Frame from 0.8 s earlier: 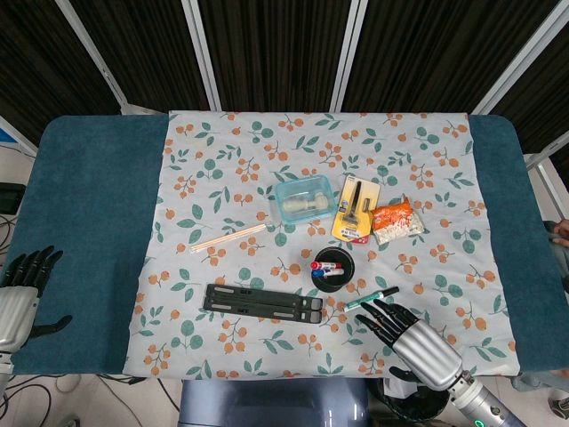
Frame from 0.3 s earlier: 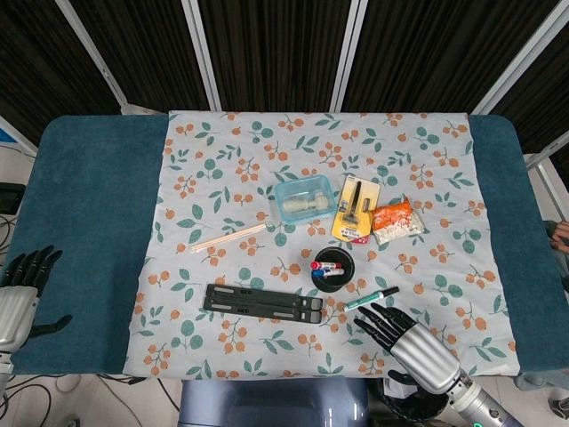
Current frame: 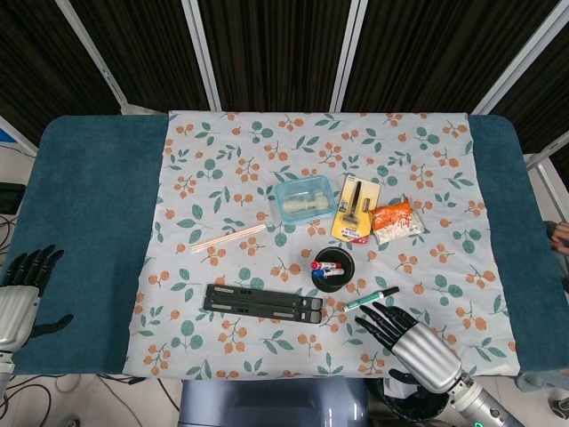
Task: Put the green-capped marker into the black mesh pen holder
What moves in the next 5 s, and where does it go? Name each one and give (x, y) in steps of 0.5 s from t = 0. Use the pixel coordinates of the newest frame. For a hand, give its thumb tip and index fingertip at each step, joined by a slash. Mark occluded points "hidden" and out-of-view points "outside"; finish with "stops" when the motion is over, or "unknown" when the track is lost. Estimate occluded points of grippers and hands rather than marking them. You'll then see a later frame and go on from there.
green-capped marker: (372, 299) (372, 299) (372, 299) (372, 299) (372, 299) (372, 299) (371, 304) (367, 295) (365, 265) (352, 251) (340, 249)
right robot hand: (389, 372)/(355, 318) (389, 367)/(357, 314) (373, 342)/(350, 303) (366, 322)/(350, 292) (365, 313)/(354, 288) (364, 308)/(357, 292) (365, 309)/(360, 297) (362, 301)/(359, 289) (361, 270)/(362, 259) (349, 256)/(351, 245) (336, 254)/(339, 245)

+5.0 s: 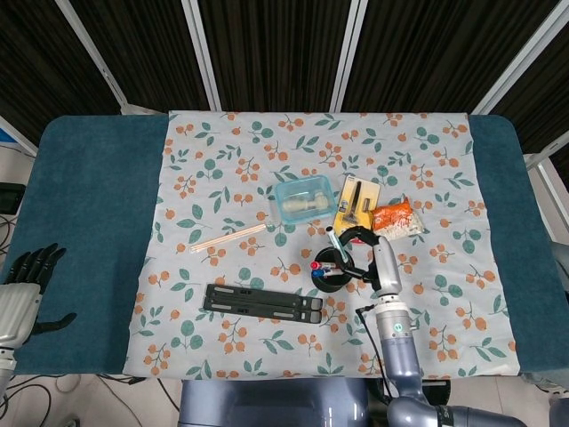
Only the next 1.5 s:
green-capped marker: (340, 249) (339, 252) (337, 256) (329, 259)

